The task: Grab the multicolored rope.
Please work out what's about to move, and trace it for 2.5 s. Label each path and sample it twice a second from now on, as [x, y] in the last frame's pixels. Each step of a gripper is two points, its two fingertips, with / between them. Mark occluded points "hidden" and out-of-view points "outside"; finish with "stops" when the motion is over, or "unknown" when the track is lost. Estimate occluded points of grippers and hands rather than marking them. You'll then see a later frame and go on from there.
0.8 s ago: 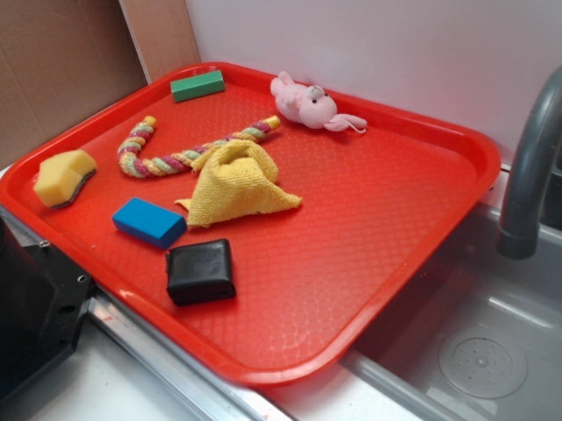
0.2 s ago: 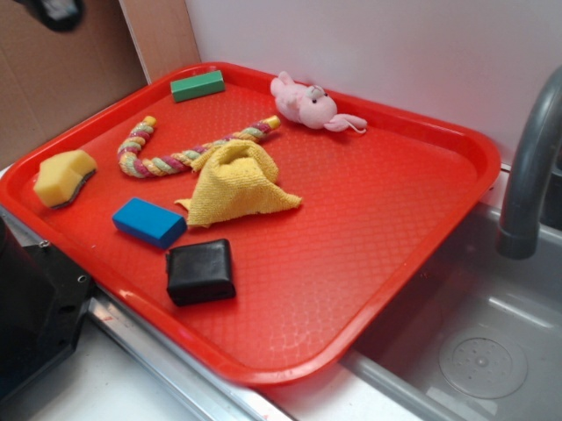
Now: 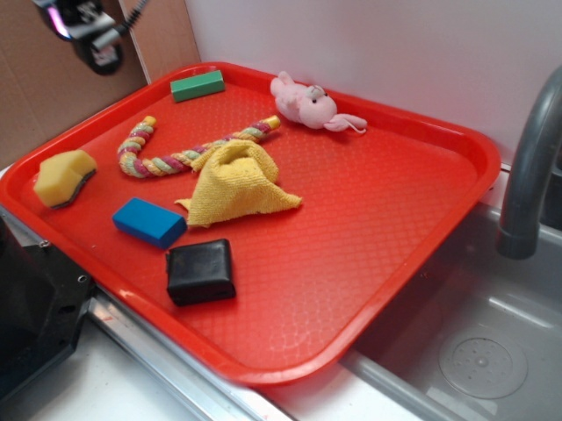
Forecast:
multicolored rope: [186, 153] [186, 153] [186, 153] [175, 158] [182, 155] [185, 146]
robot's right gripper: [76, 37]/[108, 61] [139, 114]/[161, 144] [135, 145]/[151, 179] [140, 160]/[149, 195] [185, 147]/[190, 178] [197, 148]/[204, 165]

